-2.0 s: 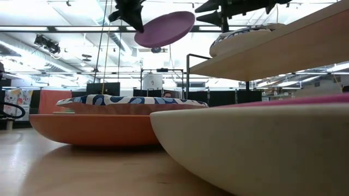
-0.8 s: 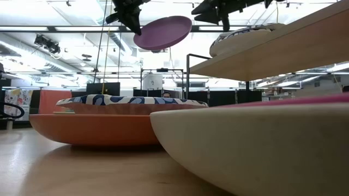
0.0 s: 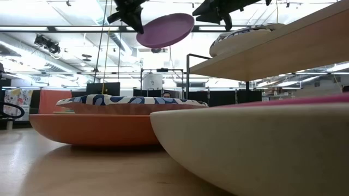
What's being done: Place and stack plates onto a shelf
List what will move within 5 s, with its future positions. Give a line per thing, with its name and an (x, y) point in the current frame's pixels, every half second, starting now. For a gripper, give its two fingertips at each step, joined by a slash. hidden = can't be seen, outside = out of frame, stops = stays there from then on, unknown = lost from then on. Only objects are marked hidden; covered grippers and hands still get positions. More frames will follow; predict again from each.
purple plate: (165, 30) (170, 28) (175, 27) (178, 27) (180, 28) (182, 29) (193, 21) (205, 7) hidden hidden hidden
robot's left gripper: (142, 33)/(142, 33) (146, 30)/(146, 30) (150, 26)/(150, 26) (150, 25)/(152, 24) (151, 25)/(154, 22) (141, 8)/(144, 4) (117, 8)/(117, 2) (117, 37)/(116, 33) (117, 43)/(116, 39) stops
robot's right gripper: (193, 16)/(196, 21) (195, 18)/(198, 23) (196, 20)/(198, 22) (198, 25)/(199, 25) (198, 25)/(199, 25) (202, 31)/(202, 31) (206, 27)/(207, 27) (224, 11)/(224, 12) outside outside outside

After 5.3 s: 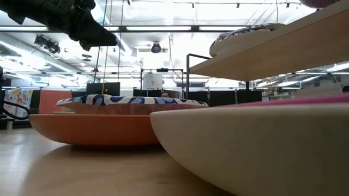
purple plate: (322, 2) (328, 7) (326, 13) stops
robot's left gripper: (117, 43)/(116, 39) (117, 43)/(116, 39) (117, 43)/(116, 39) (117, 43)/(116, 38) (117, 43)/(116, 39) (117, 43)/(116, 39) (117, 43)/(116, 39) (117, 43)/(116, 39) (116, 52)/(119, 47) (125, 82)/(129, 78) (121, 104)/(125, 101)
robot's right gripper: outside/(348, 8) outside (339, 32)/(338, 35) (345, 35)/(341, 40) outside/(345, 42) outside/(344, 43) (339, 26)/(331, 38) (295, 19)/(294, 28) (266, 9)/(269, 17) (253, 20)/(256, 27) (248, 32)/(252, 37)

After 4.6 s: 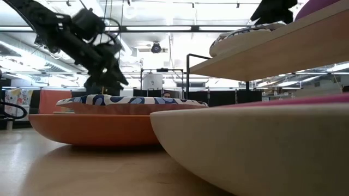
robot's left gripper: (124, 89)/(128, 85) (120, 107)/(125, 104) (118, 117)/(124, 113) (121, 119)/(126, 114) (124, 117)/(129, 112) (124, 117)/(130, 112) (124, 117)/(129, 112) (124, 117)/(130, 112) (128, 123)/(134, 117) (131, 121)/(133, 118) (139, 110)/(140, 110)
robot's right gripper: (251, 24)/(254, 31) (247, 32)/(251, 37) (246, 32)/(250, 37) stops

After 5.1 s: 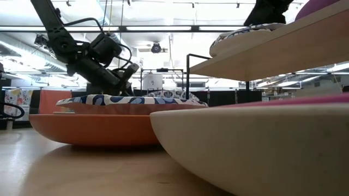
blue-patterned paper plate: (171, 102) (172, 88) (173, 75) (173, 63) (173, 61) (173, 58) (173, 57) (180, 48) (199, 22) (218, 0) (234, 8)
robot's left gripper: (141, 107)/(141, 107) (151, 80)/(151, 80) (152, 75)/(152, 75) (152, 74)/(152, 74) (152, 73)/(152, 73) (153, 71)/(153, 70) (152, 72)/(153, 69) (151, 75)/(154, 67) (150, 79)/(154, 71) stops
robot's right gripper: (244, 29)/(248, 34) (225, 33)/(230, 37) (197, 32)/(202, 38) (190, 44)/(195, 50) (190, 46)/(194, 51) (191, 48)/(192, 48) (191, 48)/(191, 48) (198, 44)/(198, 44) (216, 18)/(216, 18) outside (252, 12)/(252, 12)

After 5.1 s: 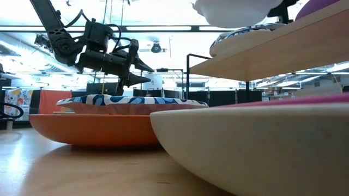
blue-patterned paper plate: (238, 10) (246, 21) (250, 28) (251, 31) (251, 33) (251, 34) stops
robot's left gripper: (150, 79)/(154, 71) (150, 79)/(154, 71) (150, 79)/(154, 71) (150, 79)/(154, 71) (150, 79)/(154, 71) (150, 79)/(154, 71) (150, 79)/(154, 71) (157, 73)/(160, 65) (167, 52)/(167, 43) (174, 20)/(169, 6) outside
robot's right gripper: (254, 15)/(254, 15) (260, 27)/(260, 27) (265, 34)/(265, 34) (265, 34)/(265, 35) (263, 31)/(266, 38) (262, 32)/(266, 43) (260, 44)/(265, 51) stops

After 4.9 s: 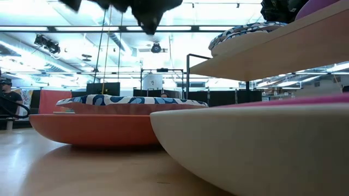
blue-patterned paper plate: (132, 109) (132, 109) (132, 109) (132, 109) (132, 109) (133, 107) (134, 104) (135, 101) (139, 87) (141, 63) (139, 48)
robot's left gripper: outside outside outside (70, 45)/(34, 37) (83, 79)/(54, 81) (85, 98)/(55, 103) (86, 119)/(62, 125) (81, 119)/(73, 121) (95, 82)/(90, 82) (97, 48)/(96, 48) (102, 36)/(101, 36)
robot's right gripper: (260, 44)/(265, 51) (260, 44)/(265, 51) (260, 44)/(265, 51) (260, 44)/(265, 51) (260, 44)/(265, 51) (260, 44)/(265, 51) (260, 44)/(265, 51) (260, 44)/(265, 51) (260, 44)/(265, 51) (260, 44)/(265, 51) (252, 38)/(257, 46)

